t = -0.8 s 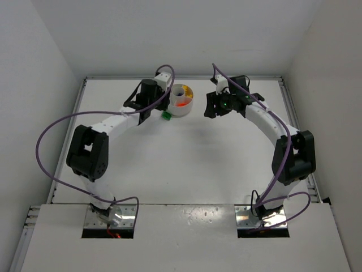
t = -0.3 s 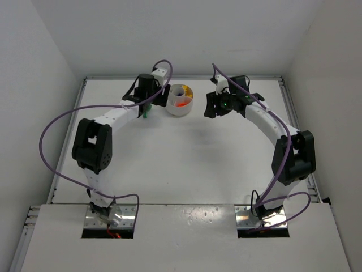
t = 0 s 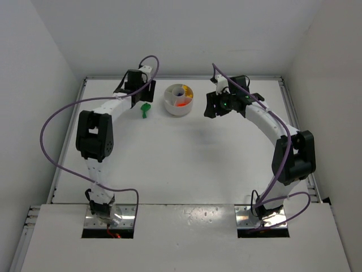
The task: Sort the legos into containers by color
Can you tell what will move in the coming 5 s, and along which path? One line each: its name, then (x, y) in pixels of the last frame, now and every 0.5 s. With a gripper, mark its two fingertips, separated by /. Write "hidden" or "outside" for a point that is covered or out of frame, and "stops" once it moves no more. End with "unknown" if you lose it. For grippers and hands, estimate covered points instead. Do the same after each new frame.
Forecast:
larger green lego: (146, 107) (146, 107) hidden (150, 97) (159, 84) (171, 94) (170, 98) stops
robot's left gripper: (141, 93)/(153, 96) (142, 103)/(151, 108) (141, 108)/(147, 110) (145, 101)/(150, 104) (156, 83)/(159, 88) (166, 94)/(168, 99) (165, 96)/(167, 101) (165, 96)/(168, 101) (163, 90)/(170, 101) (129, 105)/(138, 108) (136, 114)/(146, 115)

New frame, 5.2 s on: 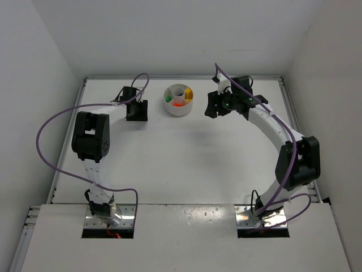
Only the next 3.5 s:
small green lego: hidden hidden hidden (158, 96) (165, 87) (167, 92) (169, 96) (169, 96)
robot's left gripper: (138, 120)/(148, 120) (140, 116)/(148, 116) (144, 117)/(147, 117) (159, 94)/(161, 94) (166, 91)/(168, 91) (166, 91)/(170, 91) (156, 89)/(167, 91) (112, 100)/(131, 105)
robot's right gripper: (205, 113)/(214, 110) (206, 114)/(214, 111) (206, 114)/(214, 111) (206, 114)/(214, 111) (206, 114)/(214, 111) (206, 114)/(214, 111) (208, 114)/(217, 111) (229, 125)/(239, 122)

